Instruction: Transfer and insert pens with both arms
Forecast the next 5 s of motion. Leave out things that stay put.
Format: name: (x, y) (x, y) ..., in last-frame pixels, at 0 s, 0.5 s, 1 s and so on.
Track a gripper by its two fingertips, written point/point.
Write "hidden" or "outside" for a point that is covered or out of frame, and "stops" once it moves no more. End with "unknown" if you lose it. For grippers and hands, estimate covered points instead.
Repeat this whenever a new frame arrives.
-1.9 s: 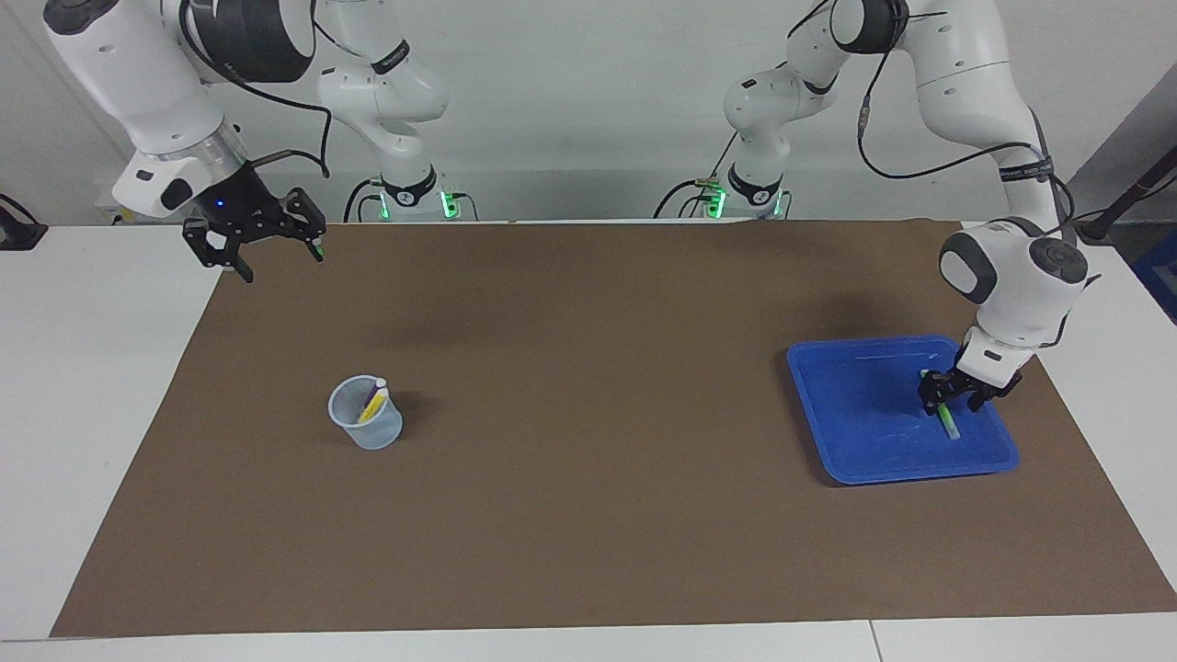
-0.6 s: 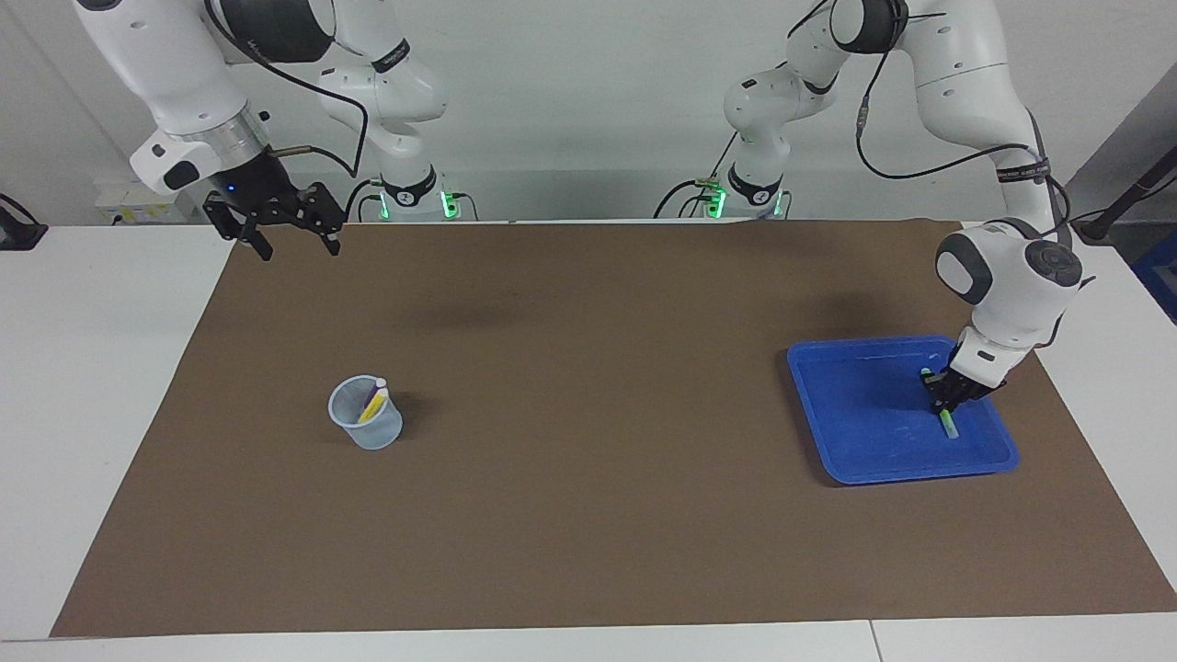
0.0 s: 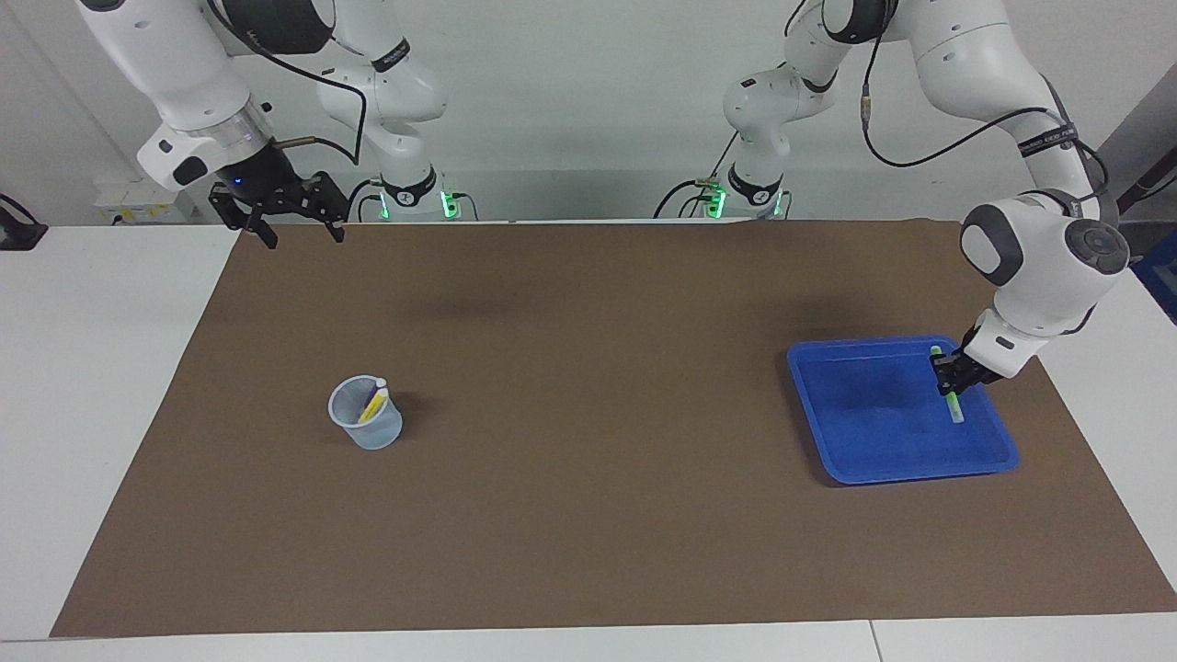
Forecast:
green pen: (947, 384) (854, 358) (775, 346) (718, 339) (668, 333) (625, 325) (609, 322) (599, 321) stops
robot's left gripper: (941, 392)/(950, 392) (853, 371)/(860, 369) (769, 356)/(775, 352) (724, 354)/(727, 347) (673, 343)/(675, 335) (623, 332)/(624, 323) (609, 331)/(609, 322) stops
robot's right gripper: (276, 243)/(338, 237) (292, 244)/(355, 234) (339, 252)/(396, 238) (430, 269)/(481, 257) (492, 293)/(540, 284) (543, 318)/(589, 310) (546, 319)/(592, 310) (558, 320)/(586, 316) (561, 320)/(585, 316) stops

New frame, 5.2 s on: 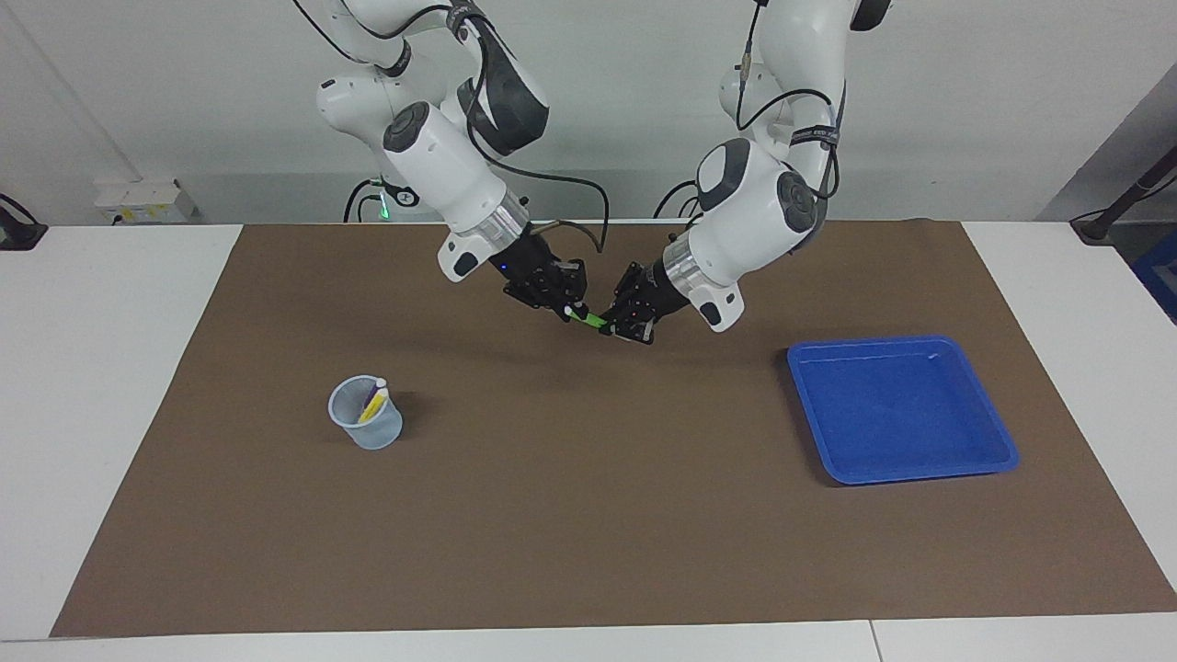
green pen: (598, 322) (598, 322) (598, 322) (586, 325) (554, 327) (464, 321) (357, 317) (322, 332) (335, 364) (349, 386) (359, 406)
robot's left gripper: (604, 334)/(603, 325) (603, 333)/(602, 325) (603, 333)/(602, 325) (605, 336)/(605, 321) (611, 344)/(609, 296) (629, 336)/(648, 300) (714, 346)/(749, 326) (810, 346)/(869, 347) (870, 306)/(936, 313) (870, 238)/(934, 244) (863, 232)/(924, 231)
robot's right gripper: (570, 318)/(584, 315) (573, 316)/(584, 314) (574, 316)/(584, 314) (567, 316)/(576, 315) (537, 322)/(547, 320) (422, 315)/(433, 311) (322, 304)/(335, 300) (311, 335)/(325, 331) (322, 360)/(335, 356) (333, 375)/(346, 371) (306, 372)/(362, 356)

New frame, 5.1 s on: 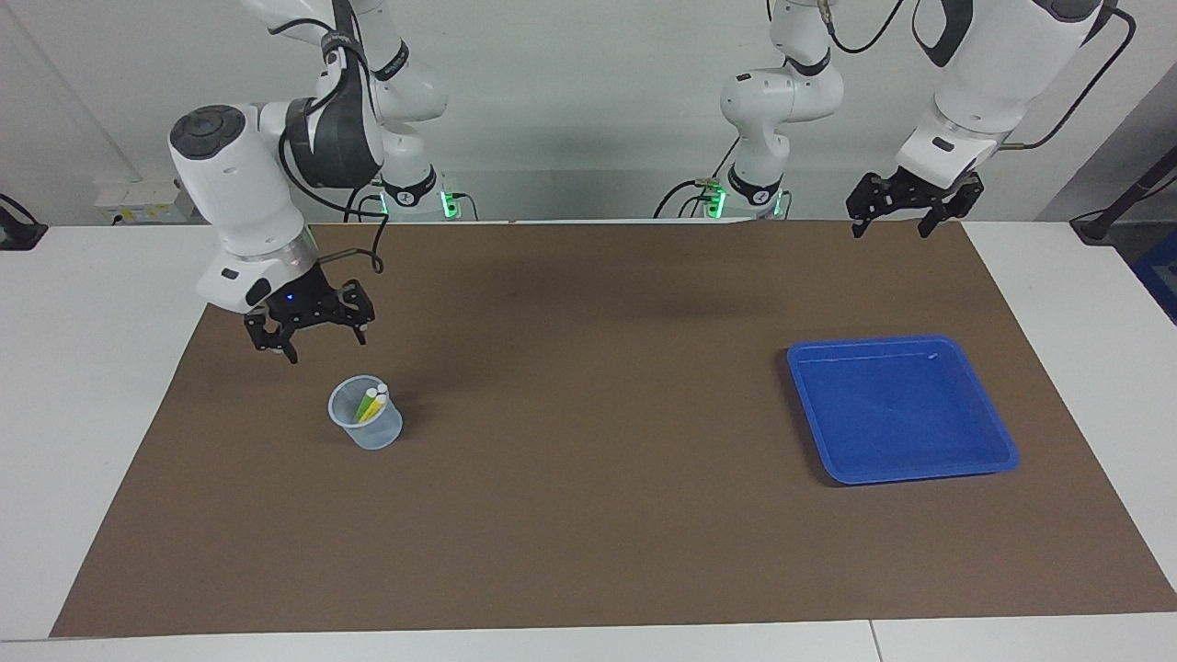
robot's right gripper: (298, 360)/(361, 343) (276, 280)/(342, 265) (270, 247)/(337, 233) (278, 245)/(344, 236) (279, 245)/(346, 236) (273, 244)/(340, 235) (261, 237)/(329, 229) (261, 236)/(329, 228) (263, 233)/(330, 225) (258, 223)/(325, 215) (264, 222)/(331, 214)

